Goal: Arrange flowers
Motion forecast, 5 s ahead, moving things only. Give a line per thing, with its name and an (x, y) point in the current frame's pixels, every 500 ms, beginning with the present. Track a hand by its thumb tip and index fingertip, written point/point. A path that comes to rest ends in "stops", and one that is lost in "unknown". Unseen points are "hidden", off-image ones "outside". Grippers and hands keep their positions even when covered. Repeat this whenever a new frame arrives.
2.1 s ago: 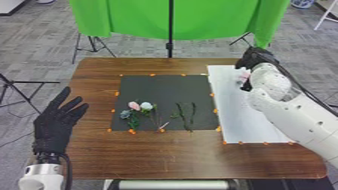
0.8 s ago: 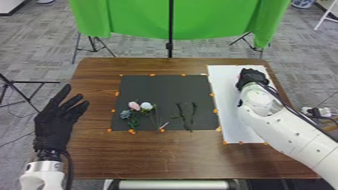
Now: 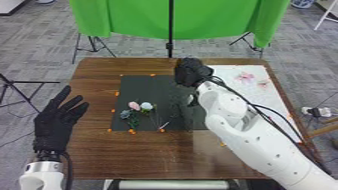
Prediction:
pink rose head: (264, 82) (264, 82) (264, 82) (264, 82) hidden hidden hidden hidden (221, 71) (190, 92) (190, 100)
left robot hand: (69, 87)/(82, 97) (71, 87)/(83, 97) (72, 88)/(84, 98) (76, 88)/(88, 99) (84, 88)/(96, 99) (84, 88)/(96, 98) (84, 87)/(96, 97) (83, 89)/(94, 99) stops
right robot hand: (184, 84)/(178, 83) (166, 110)/(161, 108) (167, 115)/(160, 112) (175, 103)/(166, 100) (235, 74)/(224, 69) (251, 80)/(242, 77) (263, 88)/(257, 88) (263, 90)/(258, 89) (227, 74)/(223, 71) (193, 93)/(187, 90) (192, 102)/(185, 100)

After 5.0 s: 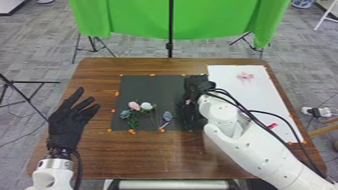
pink lily blossom: (246, 77) (246, 77) (246, 77) (246, 77) (246, 77) (248, 79) (244, 75) (222, 82) (203, 107) (202, 111) (203, 112)
left robot hand: (82, 88)/(93, 98) (82, 89)/(94, 99) (83, 89)/(95, 99) (85, 89)/(96, 99) (87, 86)/(98, 96) (89, 83)/(100, 94) (87, 84)/(98, 95) (85, 87)/(96, 98) stops
right robot hand: (192, 102)/(185, 101) (192, 101)/(182, 99) (201, 91)/(187, 88) (241, 74)/(229, 71) (247, 78)/(239, 77) (251, 84)/(245, 85) (248, 79)/(243, 76) (228, 85)/(223, 81) (208, 110)/(202, 106) (208, 111)/(200, 108) (214, 95)/(207, 97)

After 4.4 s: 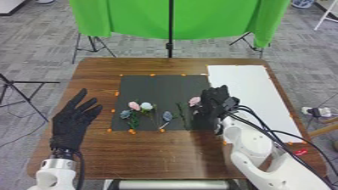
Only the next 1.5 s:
right robot hand: (206, 115)/(199, 110) (213, 98)/(205, 99) (219, 81)/(212, 88) (226, 65)/(218, 78)

